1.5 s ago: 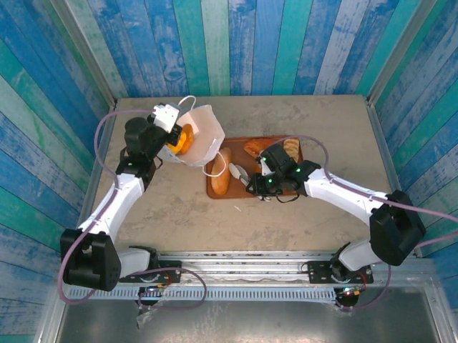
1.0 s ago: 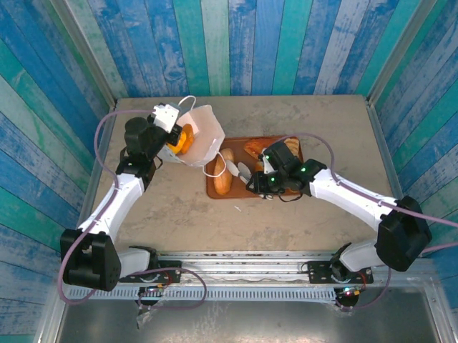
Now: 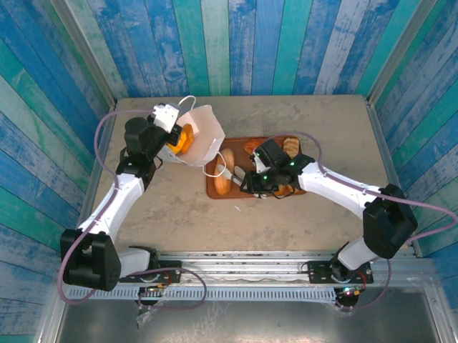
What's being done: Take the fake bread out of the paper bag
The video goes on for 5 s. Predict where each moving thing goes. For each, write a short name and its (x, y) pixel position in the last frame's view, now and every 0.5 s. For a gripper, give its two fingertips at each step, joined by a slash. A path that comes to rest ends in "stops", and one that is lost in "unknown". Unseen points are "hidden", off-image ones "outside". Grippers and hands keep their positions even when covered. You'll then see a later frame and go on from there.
white paper bag: (192, 136) (192, 136) (192, 136) (192, 136) (192, 136) (193, 139) (194, 142) (194, 145) stops
white-tipped tongs: (243, 182) (241, 181) (239, 180) (236, 179) (236, 179) (247, 172) (251, 166) (226, 165) (205, 164) (201, 160) (201, 159)
left gripper: (175, 141)/(178, 136) (175, 141)/(178, 136) (175, 141)/(178, 136) (175, 141)/(178, 136) (175, 141)/(178, 136) (176, 144)/(179, 139) (177, 147)/(180, 142) (177, 151)/(180, 146) stops
right gripper: (241, 188)/(248, 177) (239, 187)/(245, 177) (236, 187)/(243, 176) (234, 186)/(240, 176) (233, 186)/(240, 175) (244, 180)/(252, 170) (250, 175)/(259, 165) (226, 173)/(233, 163) (205, 171)/(211, 160) (201, 167)/(207, 156) (200, 167)/(206, 156)

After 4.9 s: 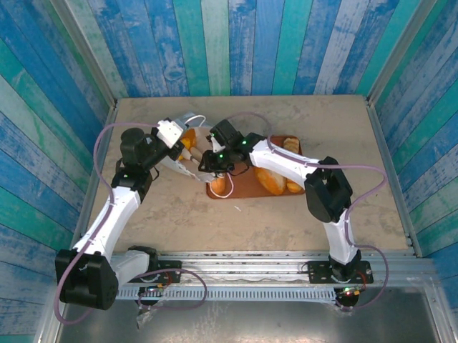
yellow braided bread: (182, 147) (184, 144) (186, 141) (188, 138) (196, 140) (215, 140) (229, 136) (232, 141) (235, 146) stops
white-tipped tongs: (200, 160) (204, 157) (208, 154) (211, 151) (222, 156) (245, 162) (258, 161) (255, 162) (252, 163) stops
right gripper: (200, 168)/(205, 156) (203, 165)/(209, 154) (207, 161)/(213, 151) (210, 159)/(216, 150) (222, 165)/(228, 155) (246, 174)/(255, 165) (259, 174)/(268, 166) (254, 172)/(263, 165) (250, 170)/(257, 163) (250, 169)/(256, 161) (249, 169)/(256, 160)

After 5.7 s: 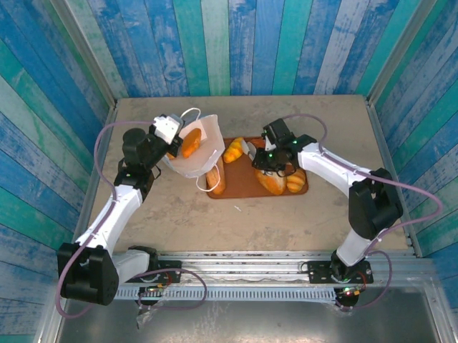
white-tipped tongs: (256, 156) (259, 152) (261, 152) (246, 165) (222, 162) (214, 158) (207, 155) (203, 155) (199, 156) stops
right gripper: (253, 164)/(261, 154) (257, 160)/(265, 151) (260, 161)/(268, 152) (245, 175)/(254, 164) (223, 170)/(229, 158) (215, 165)/(220, 153) (207, 161)/(212, 149) (204, 161)/(208, 149) (200, 161)/(204, 149) stops

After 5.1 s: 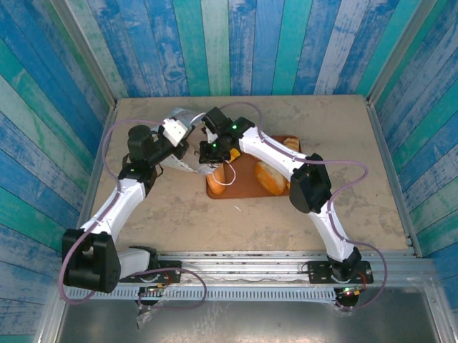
striped orange bread: hidden hidden hidden hidden hidden hidden hidden hidden (191, 134) (211, 127) (238, 132)
white-tipped tongs: (198, 154) (206, 144) (200, 155) (197, 155) (194, 153) (192, 151) (190, 150) (197, 146) (208, 148) (234, 151) (261, 164)
left gripper: (182, 154)/(185, 149) (181, 154)/(185, 149) (181, 153)/(185, 148) (181, 153)/(185, 148) (181, 153)/(185, 148) (181, 152)/(185, 147) (181, 152)/(185, 146) (180, 151)/(184, 146) (180, 150)/(183, 145) (178, 148)/(182, 143) (175, 143)/(178, 138)
right gripper: (199, 160)/(202, 148) (207, 152)/(210, 141) (200, 161)/(204, 149) (198, 161)/(201, 149) (195, 160)/(199, 148) (192, 158)/(196, 146) (191, 156)/(194, 145) (198, 153)/(201, 142) (209, 154)/(213, 145) (234, 159)/(240, 151) (261, 174)/(269, 167)

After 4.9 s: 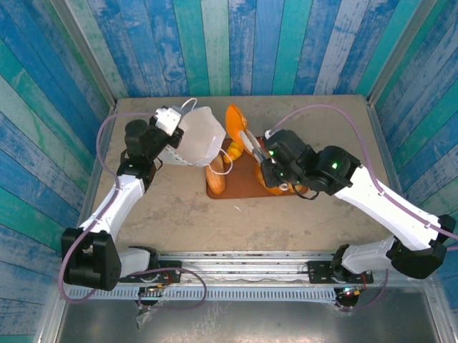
striped orange bread: (237, 126) (244, 155) (243, 167) (242, 170) (241, 174) (231, 176) (230, 176) (230, 176) (230, 176) (230, 177) (238, 171)
white-tipped tongs: (261, 159) (261, 184) (250, 188) (246, 191) (242, 195) (237, 196) (240, 190) (248, 184) (248, 184) (246, 187) (251, 184)
left gripper: (176, 144)/(180, 139) (170, 138)/(173, 133) (167, 136)/(169, 131) stops
right gripper: (262, 169)/(270, 162) (256, 193)/(267, 188) (245, 197)/(255, 193) (240, 200)/(251, 196) (235, 203)/(247, 199) (228, 204)/(242, 200) (232, 198)/(247, 193) (246, 190)/(257, 183) (245, 192)/(255, 183) (245, 194)/(252, 185) (249, 191)/(257, 183)

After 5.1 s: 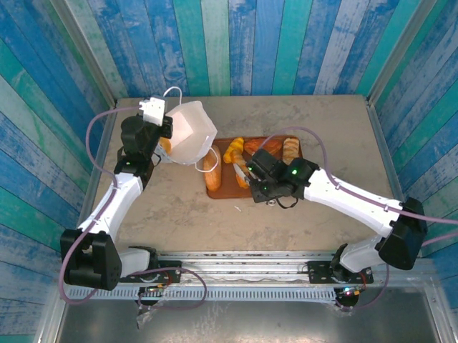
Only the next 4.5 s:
white paper bag: (186, 134) (186, 134) (186, 133) (186, 133) (186, 132) (186, 132) (186, 132) (186, 132) (189, 140) (193, 149)
striped orange bread: (240, 169) hidden hidden hidden (241, 179) hidden hidden hidden hidden (241, 179)
white-tipped tongs: (252, 183) (254, 186) (253, 186) (251, 186) (248, 186) (240, 189) (232, 191) (227, 192) (240, 176) (244, 164)
left gripper: (167, 136)/(170, 131) (167, 136)/(170, 131) (168, 135)/(170, 130) (168, 135)/(170, 130) (168, 134)/(170, 129) (168, 134)/(170, 129) (168, 134)/(170, 129) (168, 135)/(170, 130) (168, 149)/(171, 144) (169, 162)/(173, 157)
right gripper: (250, 189)/(258, 183) (249, 193)/(258, 186) (247, 193)/(257, 186) (245, 192)/(256, 185) (242, 192)/(253, 185) (235, 193)/(245, 187) (227, 194)/(237, 188) (222, 194)/(231, 187) (237, 184)/(246, 175) (244, 174)/(253, 164)

